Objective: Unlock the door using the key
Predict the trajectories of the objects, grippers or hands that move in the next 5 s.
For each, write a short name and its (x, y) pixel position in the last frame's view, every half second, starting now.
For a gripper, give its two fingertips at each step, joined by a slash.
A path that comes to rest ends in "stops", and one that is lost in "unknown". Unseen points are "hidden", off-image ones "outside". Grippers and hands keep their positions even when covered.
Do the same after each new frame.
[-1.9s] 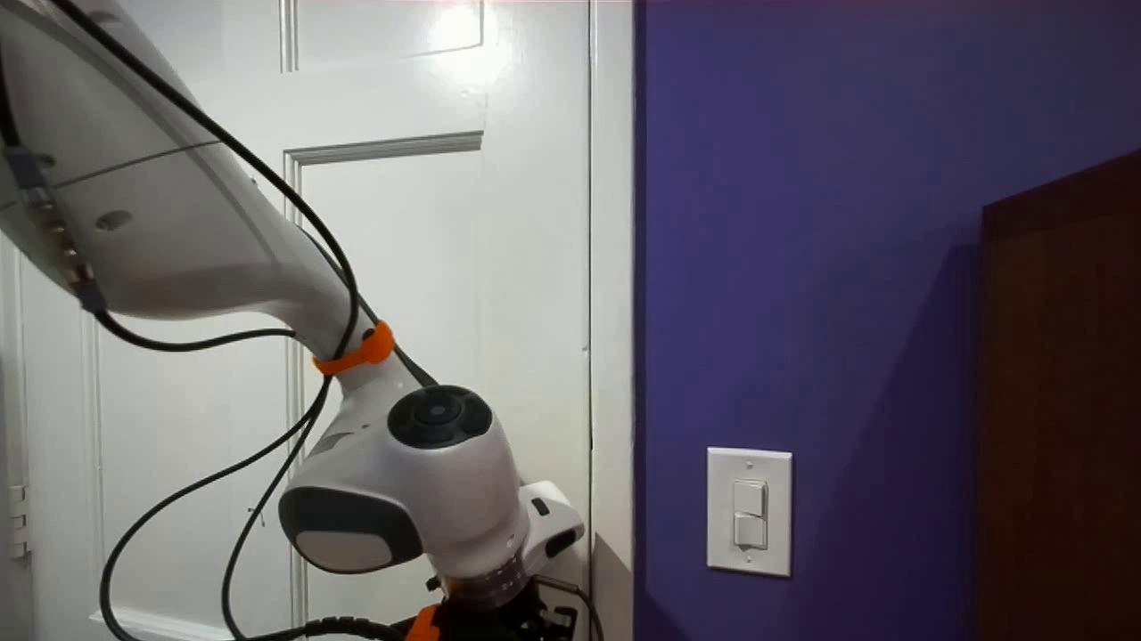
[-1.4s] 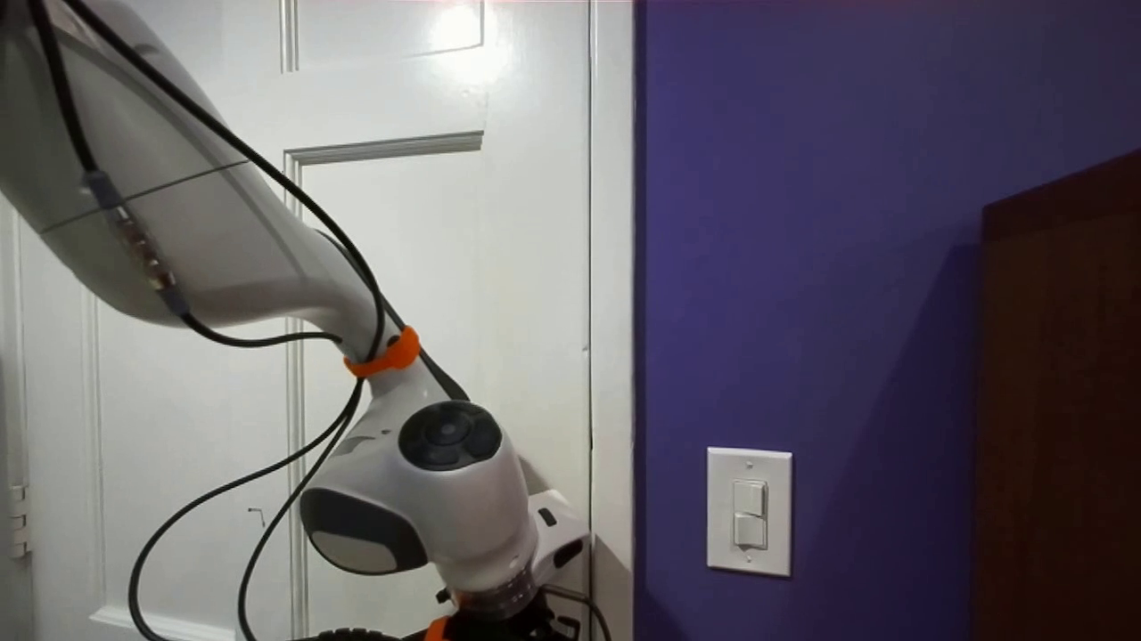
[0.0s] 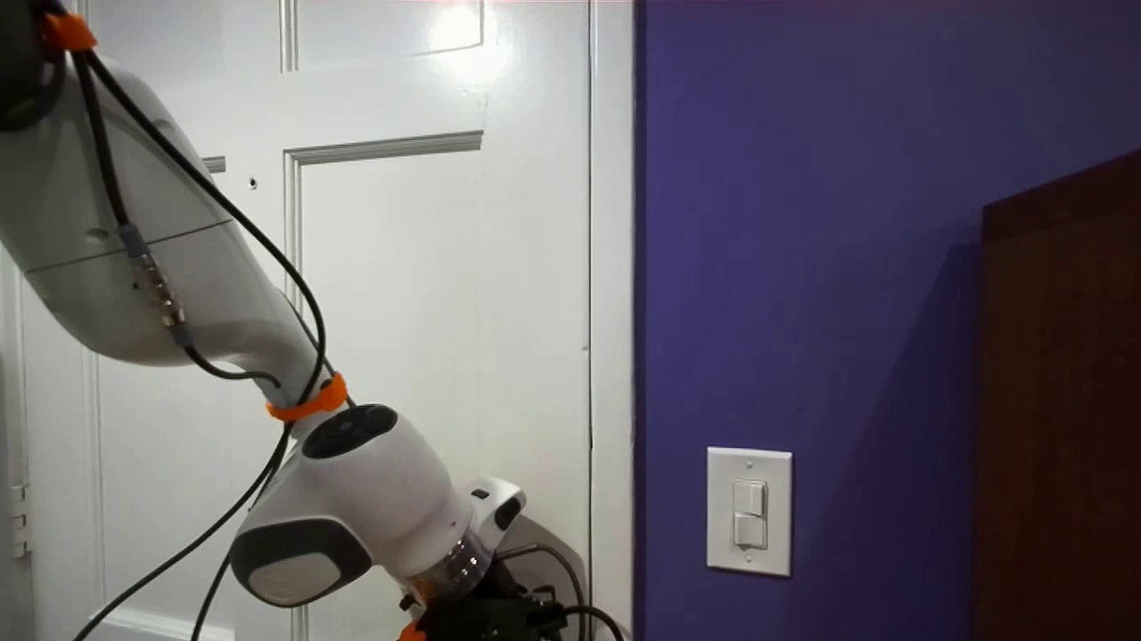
gripper: outside outside outside outside outside outside outside (569, 607)/outside (547, 577)/(474, 602) (517, 630)/(443, 623) outside

